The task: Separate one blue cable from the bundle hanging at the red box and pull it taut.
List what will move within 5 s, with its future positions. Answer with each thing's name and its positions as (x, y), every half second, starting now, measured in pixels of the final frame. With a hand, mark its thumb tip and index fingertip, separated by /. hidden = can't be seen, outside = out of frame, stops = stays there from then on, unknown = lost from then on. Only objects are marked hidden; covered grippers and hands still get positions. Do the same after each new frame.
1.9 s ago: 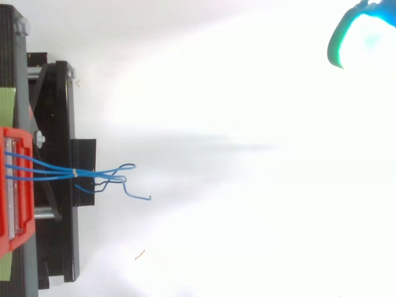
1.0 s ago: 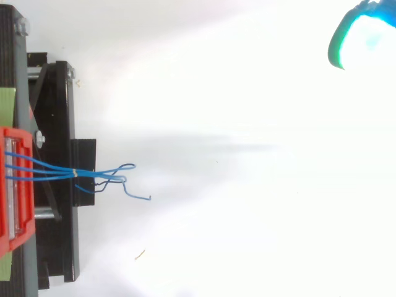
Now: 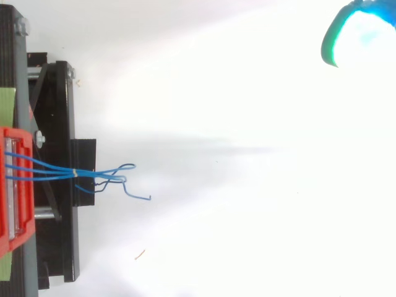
blue cable: (74, 171) (74, 171) (74, 171) (74, 171) (74, 171) (74, 171) (74, 173) (74, 175) (75, 178) (77, 177) (78, 186)
blue cable with looped end: (84, 173) (84, 173) (84, 173) (84, 173) (84, 173) (84, 173) (84, 174) (84, 175) (83, 177) (82, 175) (82, 183)
blue cable with hooked end: (82, 178) (82, 178) (82, 178) (82, 178) (82, 178) (82, 178) (82, 179) (83, 180) (84, 182) (87, 181) (89, 189)
five-fingered robot hand: (395, 96)/(350, 62) (377, 95)/(292, 67) (327, 112)/(229, 89) (243, 130)/(170, 107) (174, 143)/(119, 128) (150, 160)/(97, 153) (143, 175)/(87, 171) (136, 191)/(77, 189) (132, 205)/(73, 197) (124, 204)/(71, 190) (123, 210)/(70, 189)

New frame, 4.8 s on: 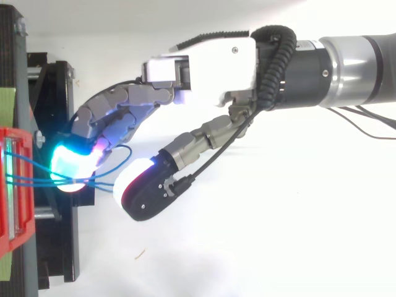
blue cable: (77, 181) (78, 194) (80, 194) (80, 197) (81, 198) (82, 200) (83, 199) (84, 199) (87, 199) (89, 193) (90, 197)
blue cable with looped end: (82, 178) (84, 189) (88, 191) (84, 187) (84, 191) (84, 198) (86, 200) (89, 202) (90, 204) (87, 201) (91, 211)
blue cable with hooked end: (88, 184) (90, 197) (94, 199) (117, 186) (118, 191) (114, 201) (112, 209) (110, 216) (95, 220) (80, 216) (76, 216)
five-fingered robot hand: (121, 204)/(69, 185) (125, 218)/(73, 196) (133, 218)/(94, 197) (117, 205)/(72, 193) (116, 209)/(78, 198) (119, 217)/(90, 205) (126, 225)/(97, 209) (133, 233)/(104, 212) (131, 231)/(108, 214) (123, 219)/(105, 209) (137, 236)/(113, 213)

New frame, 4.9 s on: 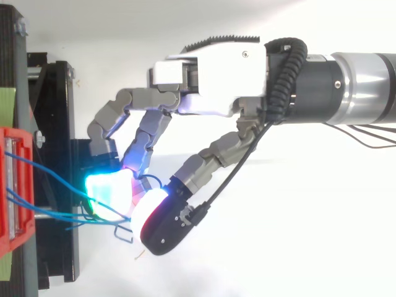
blue cable: (89, 197) (92, 195) (92, 195) (92, 196) (92, 195) (92, 195) (96, 183) (100, 170) (102, 164) (103, 162) (104, 161)
blue cable with looped end: (92, 212) (89, 207) (89, 208) (88, 216) (86, 209) (83, 209) (77, 205) stops
five-fingered robot hand: (138, 237)/(111, 213) (134, 233)/(116, 212) (137, 234)/(116, 211) (142, 237)/(114, 211) (134, 230)/(115, 210) (126, 228)/(116, 211) (122, 211)/(110, 199) (124, 190)/(111, 187) (126, 180)/(112, 181) (126, 173)/(111, 179) (126, 166)/(110, 176)

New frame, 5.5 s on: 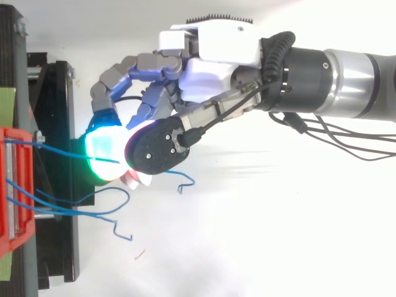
blue cable: (105, 160) (104, 162) (104, 163) (105, 166) (106, 166) (110, 166) (113, 168) (112, 165) (112, 163) (105, 151) (100, 139)
five-fingered robot hand: (126, 159)/(108, 173) (126, 157)/(105, 173) (127, 156)/(101, 173) (127, 157)/(98, 173) (127, 157)/(98, 173) (127, 157)/(99, 174) (126, 160)/(100, 176) (123, 167)/(102, 175) (121, 173)/(103, 173) (121, 180)/(103, 175) (124, 180)/(102, 173)

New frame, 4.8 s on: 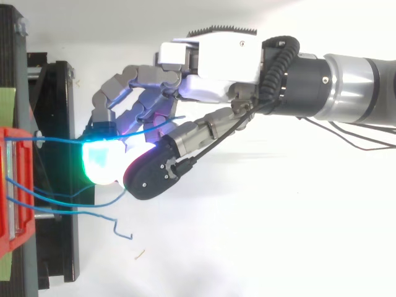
blue cable: (99, 139) (101, 139) (102, 137) (103, 135) (105, 128) (106, 126) (107, 130) (106, 125) (106, 122) stops
five-fingered robot hand: (123, 184)/(103, 178) (125, 174)/(100, 165) (125, 171)/(104, 161) (126, 166)/(109, 156) (126, 145)/(115, 147) (120, 140)/(116, 145) (124, 152)/(114, 151) (123, 147)/(113, 150) (117, 141)/(112, 147) (113, 134)/(112, 144) (113, 130)/(113, 146)

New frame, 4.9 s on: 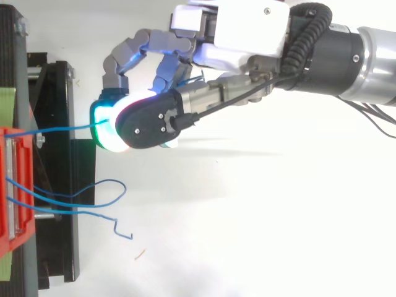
blue cable: (107, 121) (109, 124) (109, 131) (109, 135) (109, 134) (108, 132) (108, 133) stops
five-fingered robot hand: (114, 129)/(114, 145) (110, 134)/(111, 147) (112, 144)/(112, 151) (113, 150)/(111, 154) (113, 147)/(110, 156) (110, 137)/(110, 156) (111, 144)/(109, 158) (112, 152)/(108, 160) (112, 148)/(109, 160) (109, 132)/(109, 161) (109, 148)/(105, 161)

